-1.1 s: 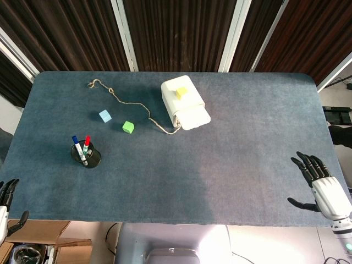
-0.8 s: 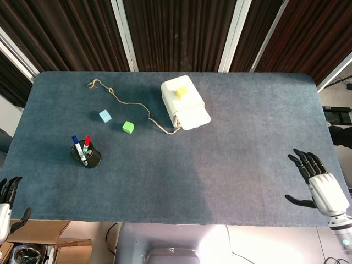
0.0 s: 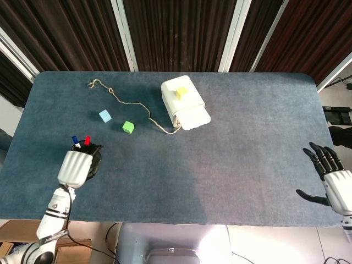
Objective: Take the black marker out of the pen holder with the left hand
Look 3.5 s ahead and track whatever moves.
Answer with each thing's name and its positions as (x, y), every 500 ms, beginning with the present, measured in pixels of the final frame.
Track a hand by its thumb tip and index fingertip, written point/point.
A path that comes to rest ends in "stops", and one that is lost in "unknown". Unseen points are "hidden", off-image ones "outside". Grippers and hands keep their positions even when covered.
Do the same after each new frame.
black marker: hidden hidden hidden hidden (84, 150) hidden (138, 150) (138, 152)
left robot hand: (99, 155)/(103, 146) (96, 153)/(97, 145) (91, 150)/(85, 146) (91, 148)/(87, 144) (100, 144)/(98, 138) (133, 143)/(136, 132) (131, 154)/(135, 127) (83, 158)/(80, 124)

